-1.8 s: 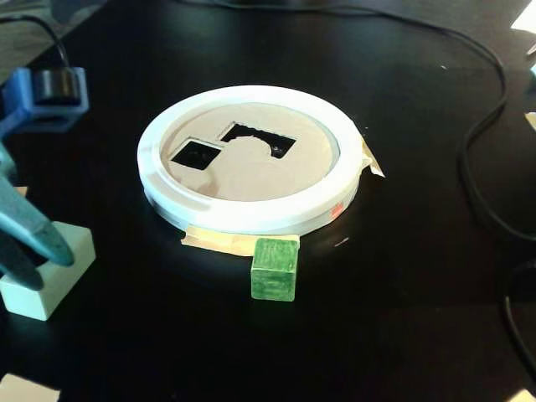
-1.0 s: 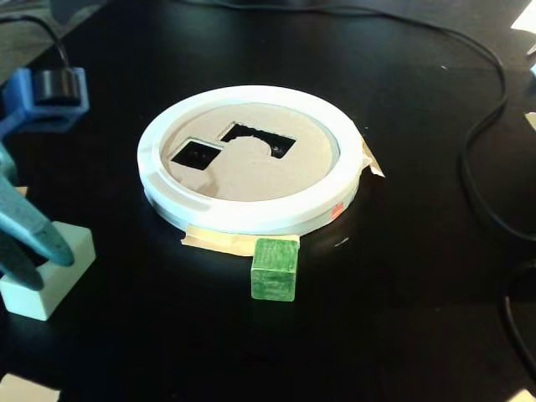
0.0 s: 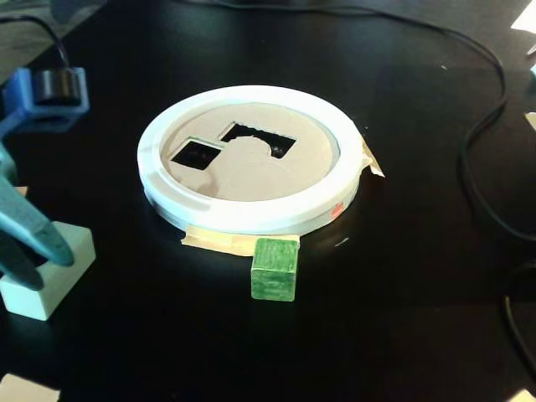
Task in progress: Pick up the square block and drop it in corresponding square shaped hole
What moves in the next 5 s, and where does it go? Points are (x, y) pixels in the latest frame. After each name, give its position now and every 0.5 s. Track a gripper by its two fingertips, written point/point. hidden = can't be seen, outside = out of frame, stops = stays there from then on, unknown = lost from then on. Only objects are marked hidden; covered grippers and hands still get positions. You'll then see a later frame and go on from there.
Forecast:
green cube block: (275, 269) (275, 269) (275, 269) (275, 269) (275, 269) (275, 269) (275, 269) (256, 267) (240, 237) (212, 157) (194, 122)
gripper: (60, 291)/outside (65, 270)/outside (81, 184)/(11, 252) (206, 205)/(173, 272) (230, 235)/(215, 297) (216, 257)/(201, 319) (218, 252)/(207, 305) (218, 252)/(212, 283) (216, 251)/(211, 274) (173, 144)/(165, 165) (157, 103)/(148, 120)

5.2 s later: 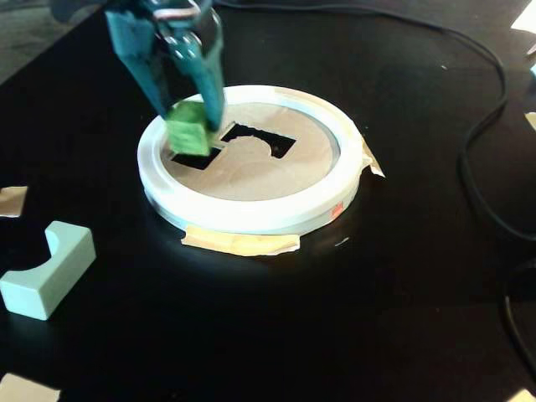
green cube block: (191, 128) (196, 143) (198, 148) (198, 148) (198, 148) (198, 148) (198, 148) (198, 148) (198, 148) (202, 140) (208, 127)
gripper: (161, 123)/(152, 139) (165, 137)/(158, 153) (161, 117)/(142, 164) (160, 101)/(137, 150) (169, 132)/(144, 181) (181, 141)/(158, 192) (182, 147)/(157, 197) (187, 147)/(150, 194) (188, 144)/(146, 189) (205, 103)/(170, 153) (199, 92)/(169, 142)

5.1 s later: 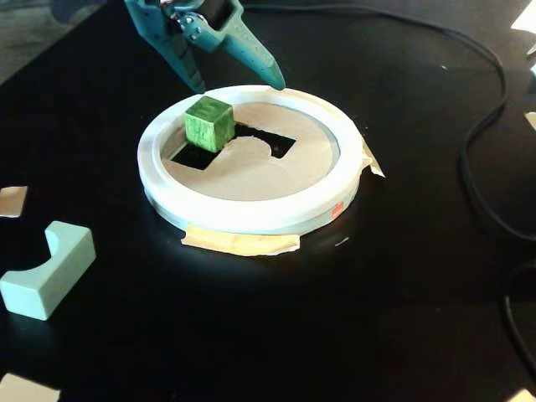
green cube block: (209, 124) (210, 126) (206, 135) (198, 146) (198, 148) (198, 149) stops
gripper: (199, 92)/(169, 142) (207, 103)/(172, 154) (181, 142)/(135, 189) (162, 163)/(111, 207) (178, 166)/(129, 213) (198, 148)/(152, 198) (178, 183)/(128, 233) (154, 148)/(97, 204) (27, 160)/outside (36, 258)/outside (34, 276)/outside

